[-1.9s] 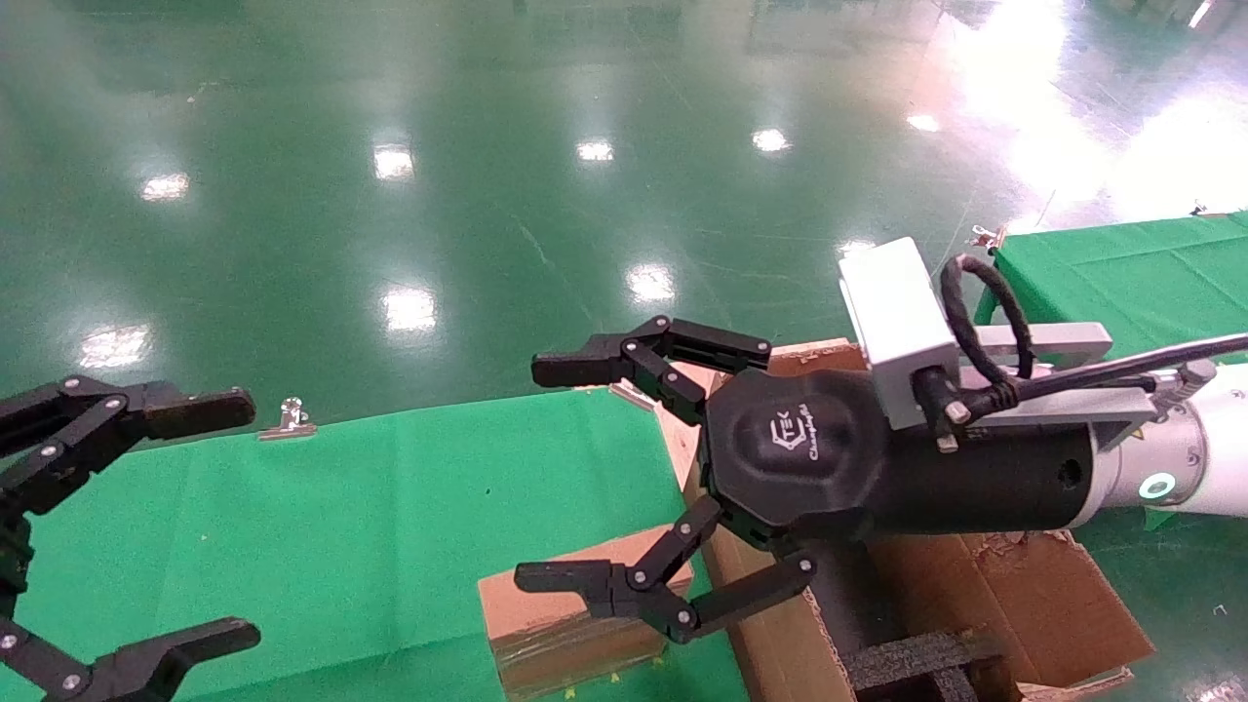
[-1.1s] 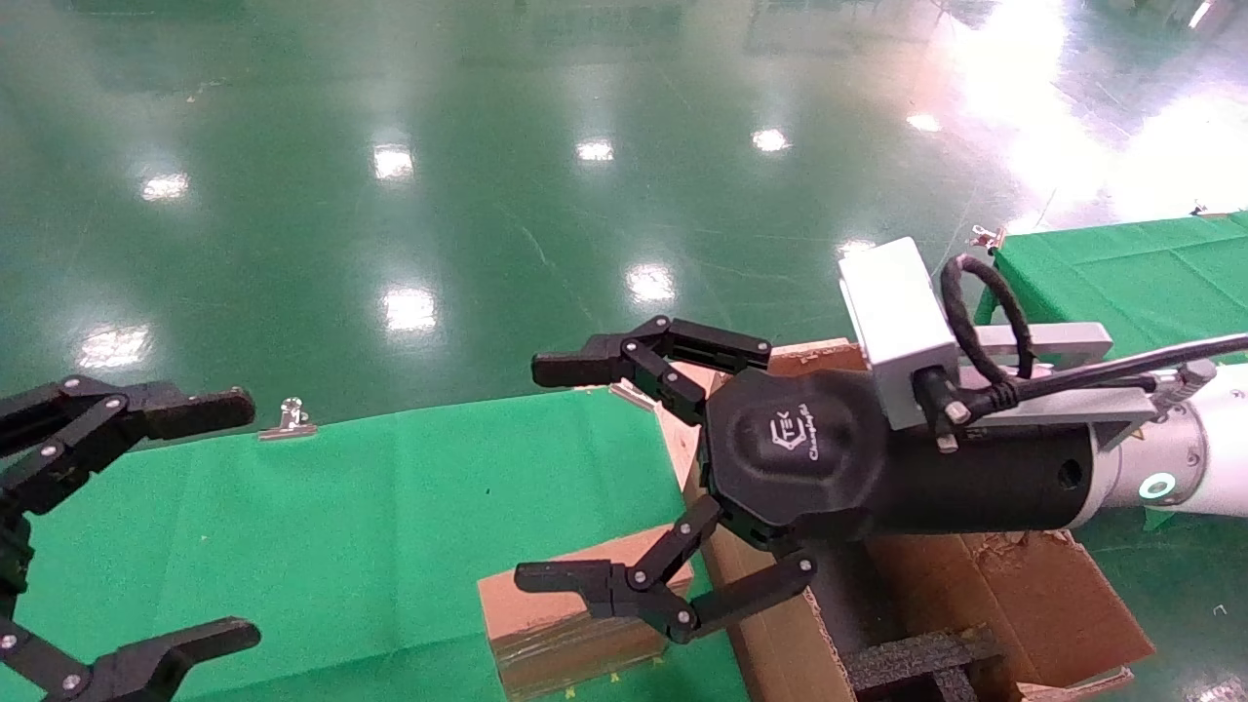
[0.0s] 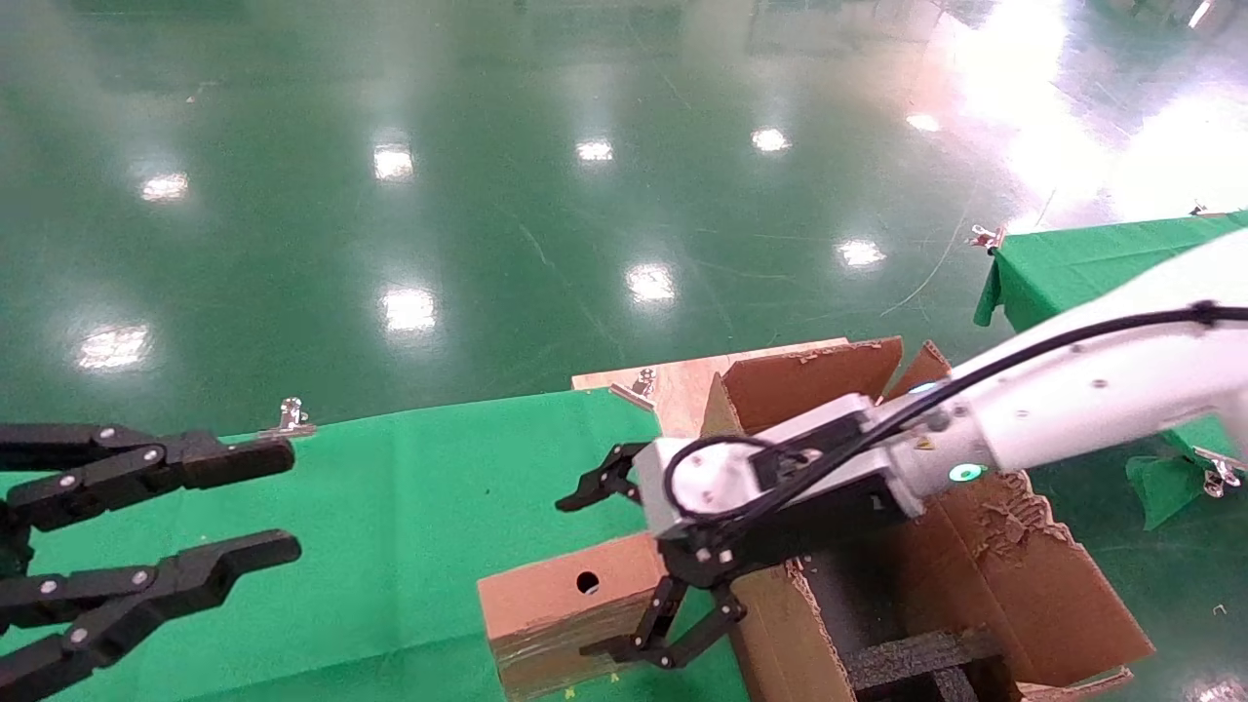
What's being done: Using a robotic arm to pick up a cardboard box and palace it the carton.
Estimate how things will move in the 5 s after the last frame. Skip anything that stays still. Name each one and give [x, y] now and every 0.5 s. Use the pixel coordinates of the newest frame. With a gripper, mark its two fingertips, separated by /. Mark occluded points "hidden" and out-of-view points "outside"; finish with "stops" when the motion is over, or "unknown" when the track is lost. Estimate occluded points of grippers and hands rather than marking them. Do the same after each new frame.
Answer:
small cardboard box with a hole: [583, 612] [583, 612] [583, 612] [583, 612] [583, 616] [591, 542] [629, 357] [720, 304] [834, 363] [949, 421] [997, 452]
robot's left gripper: [129, 605]/[130, 495] [143, 561]/[143, 528] [144, 549]/[144, 539] [143, 557]/[143, 532] [133, 595]/[133, 501] [102, 650]/[107, 469] [80, 677]/[90, 457] stops
robot's right gripper: [590, 629]/[571, 514] [610, 631]/[578, 535] [634, 619]/[590, 534] [633, 618]/[590, 537] [622, 611]/[590, 551] [618, 557]/[601, 522] [652, 361]/[643, 336] [707, 262]/[702, 240] [869, 290]/[865, 270] [1009, 414]/[1007, 396] [1022, 438]/[1022, 422]

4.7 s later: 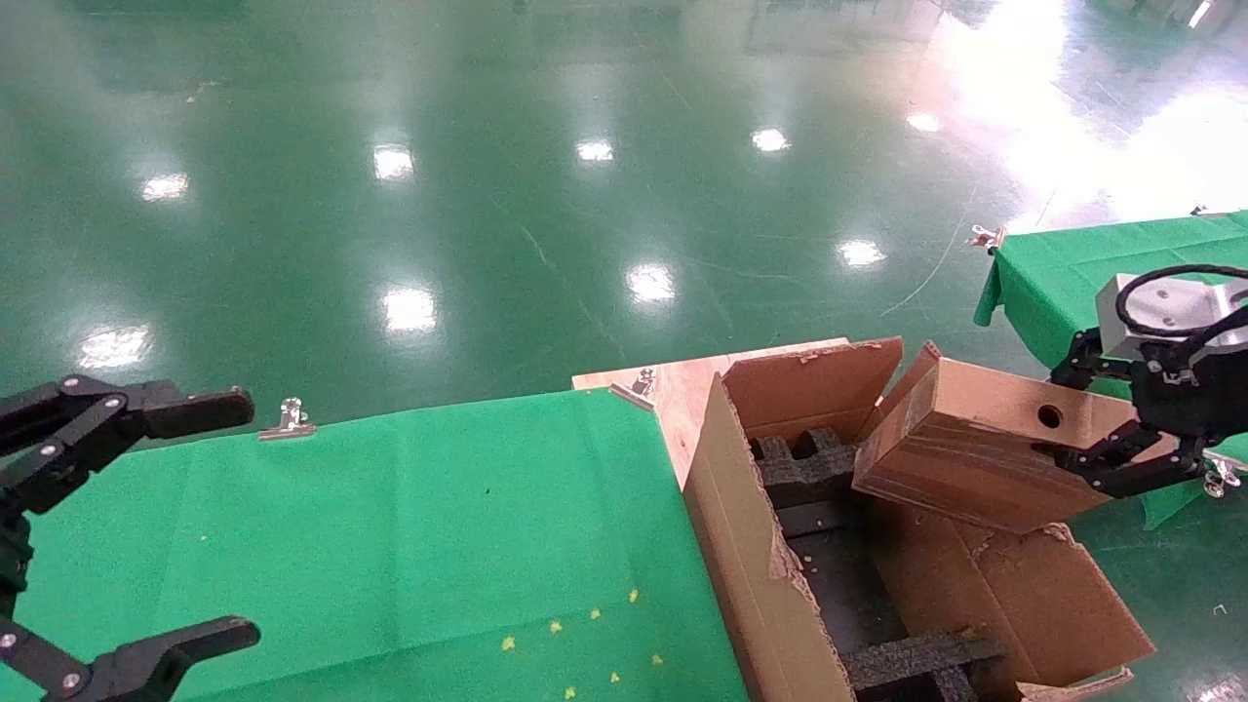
small cardboard box with a hole: [995, 445] [999, 457] [1004, 470] [1002, 489] [991, 517] [971, 523] [952, 530] [942, 540] [944, 546] stops
robot's right gripper: [1028, 434]/[1027, 417] [1006, 438]/[1010, 424] [1003, 449]/[1014, 443] [1017, 477]/[1029, 471] [1004, 501]/[1015, 496] [976, 504]/[988, 499] [955, 511]/[966, 507] [943, 535]/[953, 530] [943, 547]/[952, 542] [939, 569]/[947, 564] [938, 573]/[947, 567]

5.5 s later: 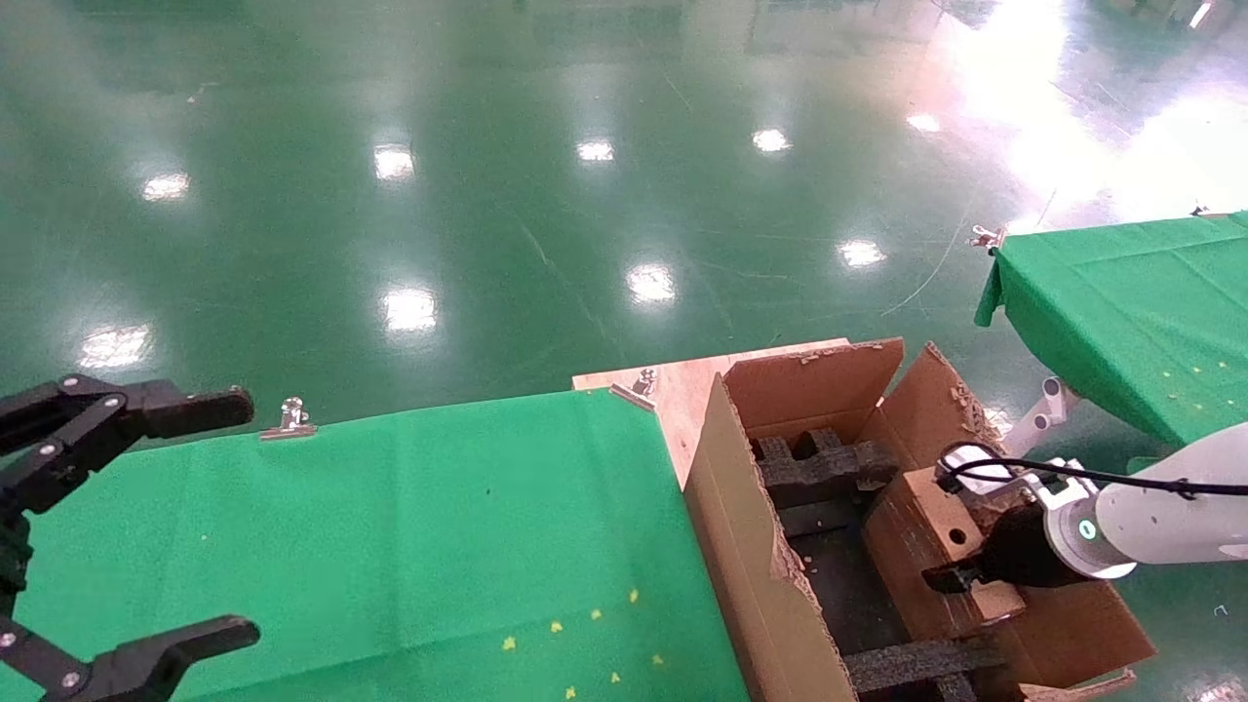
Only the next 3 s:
small cardboard box with a hole: [942, 558] [917, 565] [907, 567] stops
robot's right gripper: [936, 567]/[956, 554] [924, 525]/[964, 501] [861, 390]/[914, 356] [770, 310]/[823, 270] [736, 329]/[786, 287] [636, 379]/[681, 327] [555, 429]/[592, 354]

